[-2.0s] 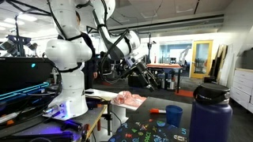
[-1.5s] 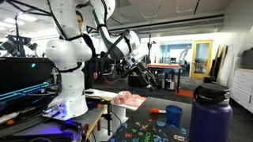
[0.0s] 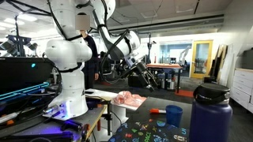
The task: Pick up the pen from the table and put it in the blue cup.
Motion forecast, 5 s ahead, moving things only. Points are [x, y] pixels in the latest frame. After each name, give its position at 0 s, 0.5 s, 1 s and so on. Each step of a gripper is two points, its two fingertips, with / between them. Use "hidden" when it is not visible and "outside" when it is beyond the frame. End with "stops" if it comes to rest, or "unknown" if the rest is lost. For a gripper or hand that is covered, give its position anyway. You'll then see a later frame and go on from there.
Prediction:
gripper: [153, 91]/[156, 86] [153, 91]/[156, 87] [154, 91]/[156, 88] [155, 91]/[156, 87] [157, 90]/[157, 87] [156, 91]/[156, 88] [156, 91]/[156, 89] [156, 91]/[156, 89] [155, 91]/[155, 89] [153, 93]/[154, 91] [152, 96]/[153, 94]

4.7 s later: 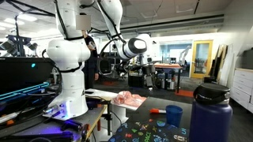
white marker pen with orange cap: [161, 111] [161, 111] [161, 111] [161, 111] [161, 111] [161, 111] [161, 111] [161, 111] [162, 111] [163, 106] [166, 98]
gripper: [153, 94]/[153, 92] [152, 97]/[152, 94] [152, 102]/[151, 98] [150, 109]/[149, 104] [154, 112]/[152, 106] [156, 113]/[154, 106] [156, 114]/[154, 108] [158, 113]/[157, 111] [158, 113]/[158, 111] [159, 109]/[159, 107] [162, 100]/[162, 99]

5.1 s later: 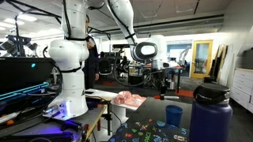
white marker pen with orange cap: [166, 97] [168, 96] [170, 93] [173, 87] [165, 80] [157, 81] [154, 82] [156, 84] [158, 85] [160, 88] [162, 91]
gripper: [163, 100]/[162, 98] [165, 98]/[163, 97] [168, 95]/[166, 94] [170, 88]/[168, 88] [162, 80]/[160, 81] [153, 80]/[151, 81] [151, 80]/[149, 81] [155, 82]/[152, 83] [158, 84]/[154, 85] [161, 87]/[157, 88] [164, 90]/[160, 90]

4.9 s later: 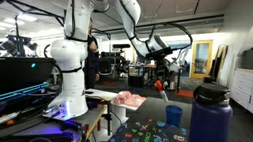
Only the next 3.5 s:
white marker pen with orange cap: [162, 91] [167, 94] [171, 97] [171, 104] [175, 112] stops
gripper: [164, 89]/[159, 90] [170, 92]/[165, 92] [175, 95]/[170, 95] [174, 100]/[169, 100] [179, 101]/[167, 102] [186, 96]/[167, 98] stops

